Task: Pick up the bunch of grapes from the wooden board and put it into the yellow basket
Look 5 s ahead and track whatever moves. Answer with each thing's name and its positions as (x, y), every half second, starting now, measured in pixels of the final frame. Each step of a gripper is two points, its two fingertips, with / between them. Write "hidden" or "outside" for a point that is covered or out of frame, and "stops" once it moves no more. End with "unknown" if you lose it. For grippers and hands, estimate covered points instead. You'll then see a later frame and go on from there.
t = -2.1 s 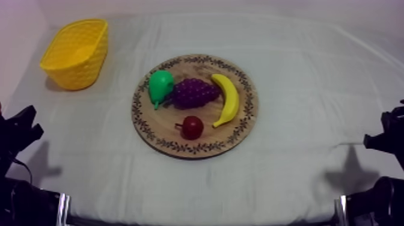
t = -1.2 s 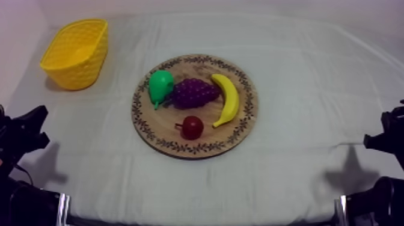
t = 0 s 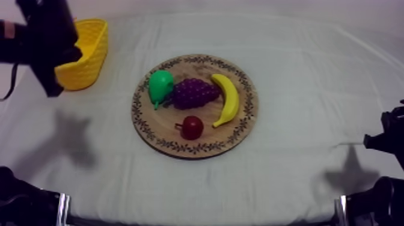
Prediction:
purple bunch of grapes: (193, 93) (193, 93) (193, 93) (193, 93) (193, 93) (193, 93) (193, 93) (193, 93) (194, 94) (195, 94) (191, 83)
robot's left gripper: (76, 61)/(76, 61) (138, 50)/(138, 50) (171, 58)/(171, 58) (174, 54)/(181, 71) (172, 53)/(185, 89) (180, 62)/(193, 98) (182, 70)/(196, 104) (184, 77)/(197, 109) (183, 81)/(197, 110) (187, 84)/(197, 106) (184, 77)/(196, 99)

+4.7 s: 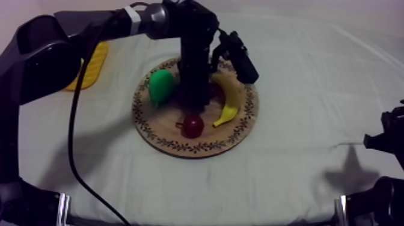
purple bunch of grapes: (195, 93) (189, 76) (181, 40) (142, 14) (81, 13) (69, 24) (69, 38) (79, 51) (79, 54) stops
robot's left gripper: (187, 84)/(198, 105) (180, 68)/(193, 90) (168, 33)/(187, 55) (128, 15)/(150, 26) (69, 15)/(90, 18) (49, 22)/(70, 21) (62, 42)/(83, 40) (61, 46)/(91, 43) (53, 36)/(79, 33) (42, 29)/(56, 28) (23, 46)/(29, 46)

